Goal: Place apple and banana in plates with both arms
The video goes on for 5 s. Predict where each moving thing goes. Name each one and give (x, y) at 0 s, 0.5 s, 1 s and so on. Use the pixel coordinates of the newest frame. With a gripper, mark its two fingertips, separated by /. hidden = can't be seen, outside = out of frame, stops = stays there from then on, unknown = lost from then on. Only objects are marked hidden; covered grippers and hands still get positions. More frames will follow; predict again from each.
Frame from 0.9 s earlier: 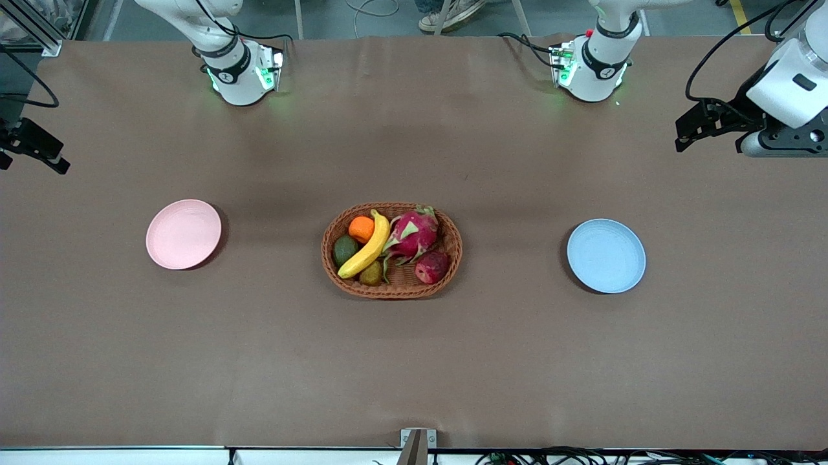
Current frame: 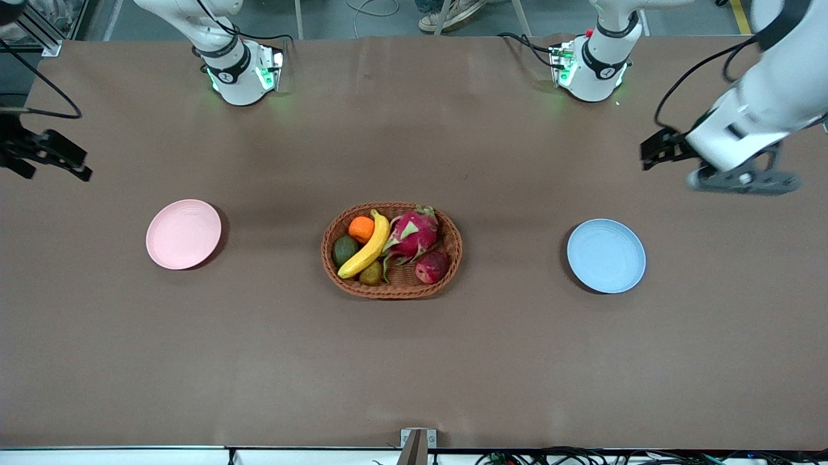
yellow banana: (366, 245) (366, 245) (366, 245) (366, 245) (366, 245) (366, 245) (366, 245) (366, 246) (366, 246) (321, 249) (224, 256)
red apple: (432, 267) (432, 267) (432, 267) (432, 267) (432, 267) (432, 267) (432, 267) (435, 269) (471, 275) (533, 271) (585, 260)
robot's left gripper: (648, 164)/(700, 167) (536, 209)/(581, 206) (472, 238)/(510, 226) (433, 264)/(465, 246) (424, 277)/(451, 256) (420, 276)/(445, 254) (420, 277)/(445, 256) (419, 280)/(440, 262) (448, 285)/(472, 264) (536, 280)/(564, 264) (579, 264)/(606, 249)
robot's right gripper: (35, 175)/(87, 177) (135, 219)/(181, 215) (277, 233)/(313, 247) (341, 242)/(366, 265) (350, 248)/(366, 266) (354, 250)/(370, 268) (356, 249)/(371, 267) (358, 248)/(373, 264) (362, 252)/(371, 262) (339, 251)/(351, 261) (205, 271)/(219, 276)

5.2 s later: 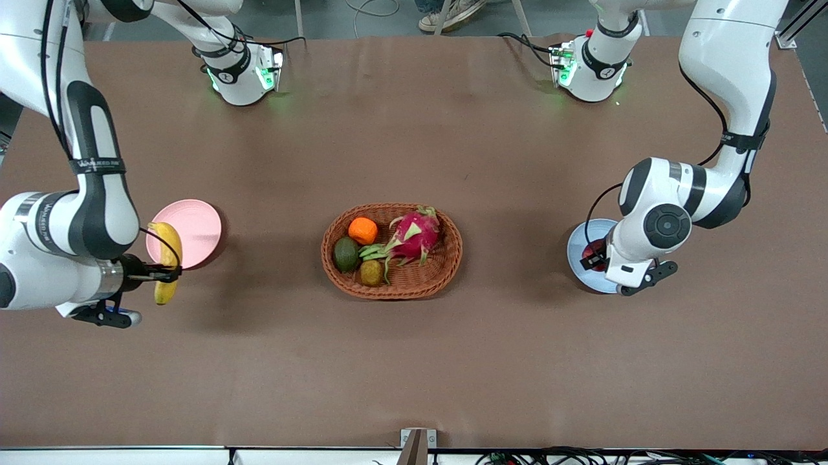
yellow banana: (166, 262) (169, 252) (173, 241) (176, 231) stops
red apple: (596, 256) (601, 253) (606, 250) (611, 247) stops
robot's left gripper: (590, 261)/(616, 247) (595, 255)/(621, 241) (601, 259)/(632, 243) (632, 250)/(671, 238) (681, 211)/(733, 203) (703, 164)/(761, 163) (699, 145)/(757, 145) (688, 144)/(744, 146) (671, 148)/(725, 151) (674, 147)/(729, 150) (682, 149)/(737, 152)
robot's right gripper: (164, 267)/(179, 270) (165, 254)/(180, 255) (169, 238)/(184, 239) (176, 234)/(192, 234) (165, 233)/(194, 235) (89, 235)/(133, 240) (9, 215)/(66, 222) (8, 210)/(57, 217) (1, 201)/(55, 207) outside/(51, 202) (9, 191)/(62, 195)

